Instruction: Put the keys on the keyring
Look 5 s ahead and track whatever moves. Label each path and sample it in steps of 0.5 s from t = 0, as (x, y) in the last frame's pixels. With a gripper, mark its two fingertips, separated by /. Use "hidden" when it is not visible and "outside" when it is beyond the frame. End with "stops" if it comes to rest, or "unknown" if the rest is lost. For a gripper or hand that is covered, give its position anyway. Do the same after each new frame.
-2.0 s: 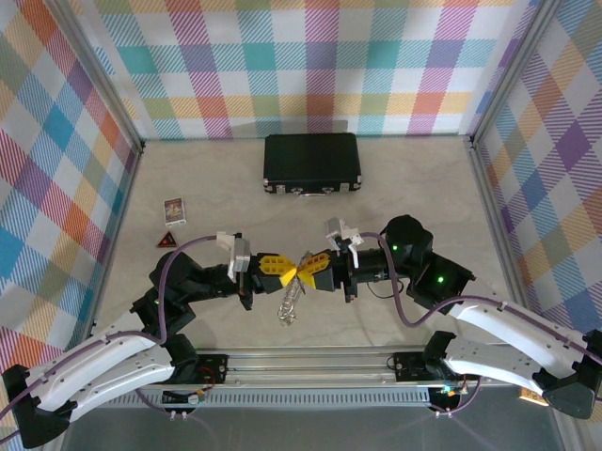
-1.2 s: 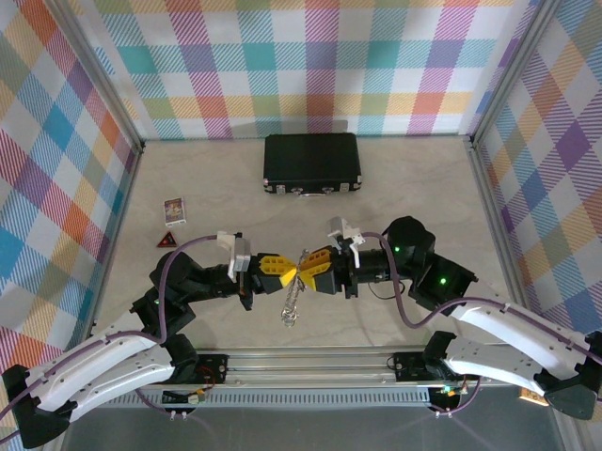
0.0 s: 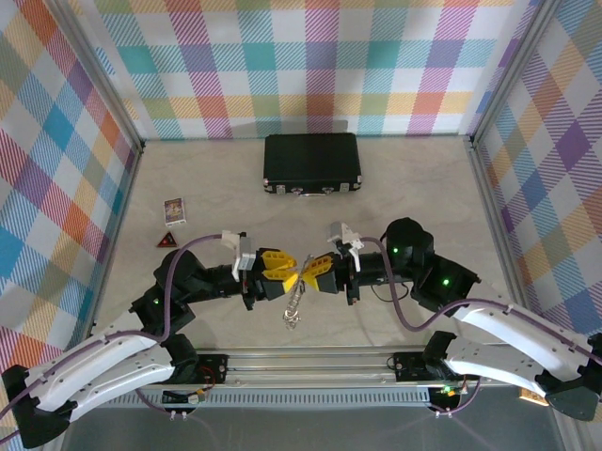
metal disc with keyrings: (299, 290) (308, 286) (309, 295) (306, 294) (306, 290) (311, 281) (314, 283) (310, 283) (306, 283) (300, 283) (305, 288)
black key tag: (303, 287) (312, 281) (312, 291) (310, 287) (309, 283) (309, 279) (311, 280) stops
robot's left gripper: (295, 262)/(297, 273) (291, 266)/(293, 278) (302, 276)/(303, 283) (305, 280)/(305, 280) (305, 272)/(305, 272) (303, 262)/(303, 262) (304, 261)/(303, 261) (305, 262)/(305, 262) (305, 263)/(305, 263) (303, 258)/(304, 269) (303, 271)/(303, 272)
robot's right gripper: (304, 276)/(304, 276) (311, 270)/(311, 270) (310, 283)/(310, 283) (310, 283)/(310, 282) (309, 288)/(309, 279) (316, 288)/(316, 272) (315, 280)/(315, 260) (308, 266)/(309, 258) (307, 263)/(307, 263) (307, 265)/(307, 265) (306, 270)/(306, 270)

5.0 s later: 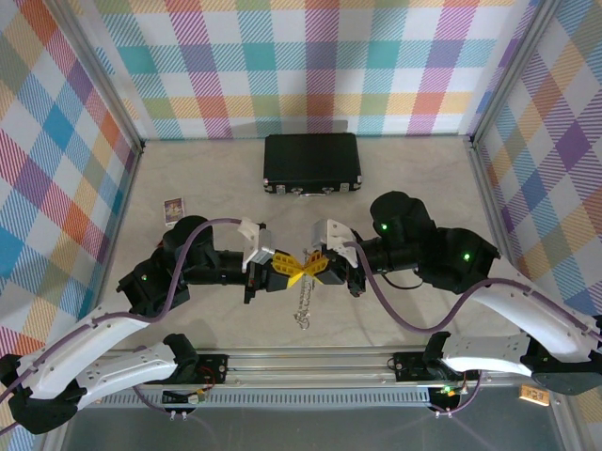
metal disc with keyrings: (305, 288) (308, 285) (307, 283) (308, 286) (310, 285) (308, 283) (307, 286) (308, 286) (312, 282) (316, 277) (319, 275)
black key tag: (312, 284) (314, 281) (313, 277) (311, 274) hidden hidden hidden hidden hidden (318, 266) (320, 267)
robot's left gripper: (303, 271)/(303, 272) (304, 269)/(304, 269) (304, 262)/(304, 262) (307, 262)/(307, 262) (302, 254)/(303, 267) (303, 263)/(304, 274) (306, 266)/(307, 271) (309, 269)/(309, 269) (313, 261)/(313, 262) (311, 257)/(311, 257) (311, 257)/(311, 257)
robot's right gripper: (306, 270)/(306, 270) (308, 276)/(308, 267) (312, 270)/(312, 267) (315, 269)/(315, 268) (315, 269)/(315, 269) (315, 272)/(315, 272) (315, 274)/(315, 274) (316, 276)/(316, 275) (319, 273)/(320, 266) (324, 275)/(325, 268) (327, 282)/(330, 258)

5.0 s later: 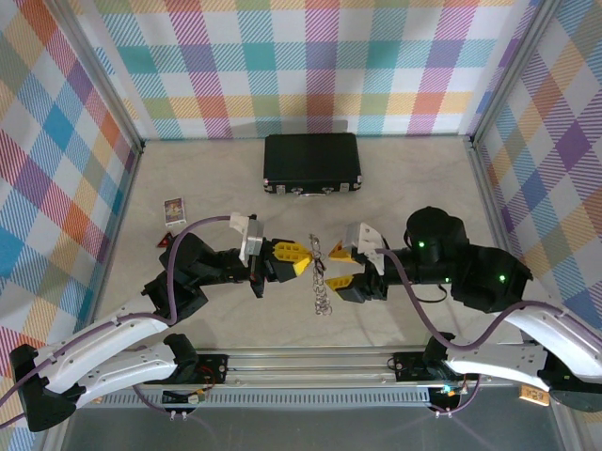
metal disc with keyrings: (319, 275) (314, 277) (316, 280) (312, 282) (313, 288) (315, 293) (314, 292) (313, 290) (313, 289) stops
robot's left gripper: (311, 257)/(311, 257) (310, 259)/(310, 259) (309, 262)/(309, 262) (305, 255)/(307, 265) (306, 266)/(307, 272) (306, 267)/(306, 278) (306, 264)/(307, 275) (311, 266)/(311, 276) (310, 271)/(310, 271) stops
robot's right gripper: (327, 282)/(330, 259) (317, 272)/(320, 249) (312, 260)/(312, 259) (313, 265)/(313, 264) (311, 271)/(311, 271) (312, 273)/(312, 273) (313, 272)/(313, 271) stops

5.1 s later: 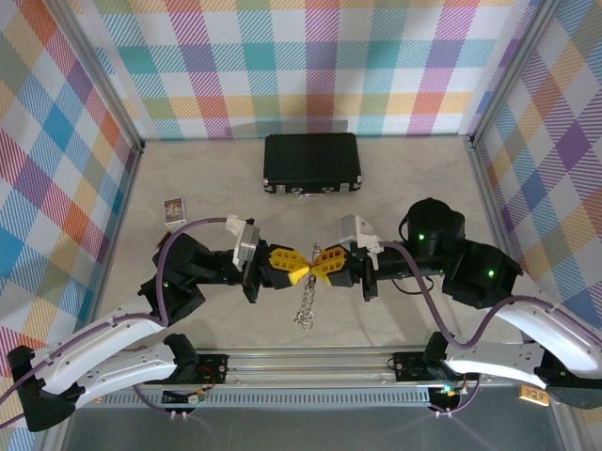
metal disc with keyrings: (309, 286) (309, 284) (309, 285) (307, 290) (305, 287) (304, 282) (298, 279) (301, 282) (309, 285) stops
robot's left gripper: (309, 267)/(309, 267) (306, 254)/(307, 270) (304, 265)/(305, 276) (304, 273)/(304, 273) (305, 265)/(305, 265) stops
robot's right gripper: (313, 270)/(313, 270) (312, 267)/(312, 267) (312, 275)/(312, 275) (309, 276)/(309, 276) (313, 278)/(313, 270) (315, 276)/(315, 275) (310, 277)/(310, 277) (315, 281)/(315, 275) (317, 291)/(317, 269) (311, 292)/(311, 266) (313, 279)/(313, 277)

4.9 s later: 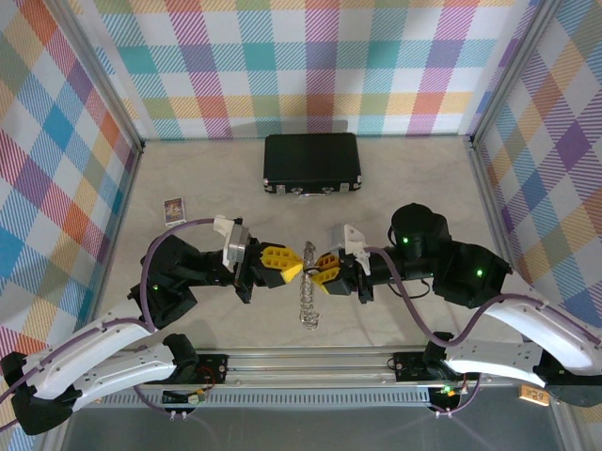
metal disc with keyrings: (309, 284) (308, 283) (312, 282) (315, 284) (315, 285) (313, 277) (297, 255) (293, 228) (280, 227) (278, 238) (285, 255)
black key tag: (312, 271) (319, 266) (321, 261) (322, 262) (324, 264) (324, 258) hidden hidden hidden hidden (303, 266)
robot's left gripper: (302, 263)/(302, 264) (303, 263)/(303, 263) (307, 265)/(307, 266) (310, 266)/(310, 266) (310, 271)/(310, 271) (301, 256)/(305, 279) (277, 244)/(298, 274) (262, 243)/(289, 266) (256, 242)/(285, 263) (257, 241)/(286, 261) (264, 238)/(294, 259)
robot's right gripper: (311, 279)/(311, 275) (320, 273)/(320, 272) (323, 268)/(323, 267) (325, 269)/(325, 269) (326, 271)/(326, 271) (321, 260)/(321, 260) (309, 239)/(309, 239) (300, 219)/(301, 218) (288, 220)/(288, 220) (293, 239)/(293, 239) (311, 270)/(311, 270)

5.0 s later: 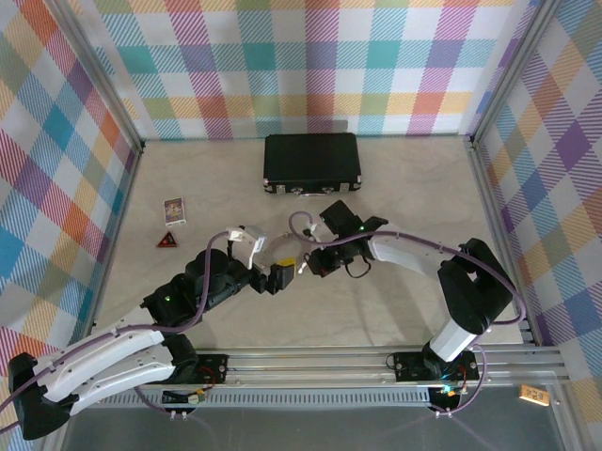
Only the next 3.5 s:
metal disc with keyrings: (285, 255) (297, 266) stops
black key tag: (303, 266) (317, 282) (319, 285) (321, 288) stops
robot's left gripper: (264, 238)/(293, 259) (263, 237)/(294, 254) (249, 240)/(282, 253) (240, 241)/(274, 252) (196, 227)/(234, 225) (172, 231)/(207, 224) (181, 225)/(214, 220) (181, 226)/(213, 220)
robot's right gripper: (311, 269)/(311, 269) (323, 289)/(323, 289) (328, 296)/(329, 296) (326, 292)/(338, 287) (350, 249)/(382, 238) (395, 227)/(432, 227) (403, 226)/(438, 228) (401, 220)/(434, 221)

